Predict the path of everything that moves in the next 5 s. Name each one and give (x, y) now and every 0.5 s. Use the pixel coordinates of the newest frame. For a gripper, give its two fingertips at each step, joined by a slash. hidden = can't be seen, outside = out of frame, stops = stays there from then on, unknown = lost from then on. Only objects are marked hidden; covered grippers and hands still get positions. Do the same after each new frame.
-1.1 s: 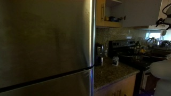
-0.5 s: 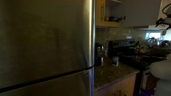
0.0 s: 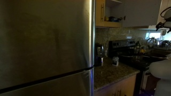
wooden cabinet door: (141, 13) (141, 13) (141, 13) (141, 13) (141, 13) (140, 13) (130, 12) (122, 12) (119, 13) (118, 13) (117, 13)
gripper: (167, 32)/(157, 31) (169, 36)/(158, 35) outside outside/(170, 14) (160, 18)/(157, 12) (154, 21)/(152, 14) (136, 24)/(134, 17) (128, 17)/(125, 8) (129, 16)/(126, 9) (136, 17)/(133, 10) (135, 19)/(133, 12)

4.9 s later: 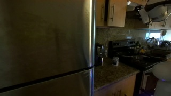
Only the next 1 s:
gripper: (136, 18)/(133, 12) (133, 18)/(130, 12) (130, 18)/(127, 11)

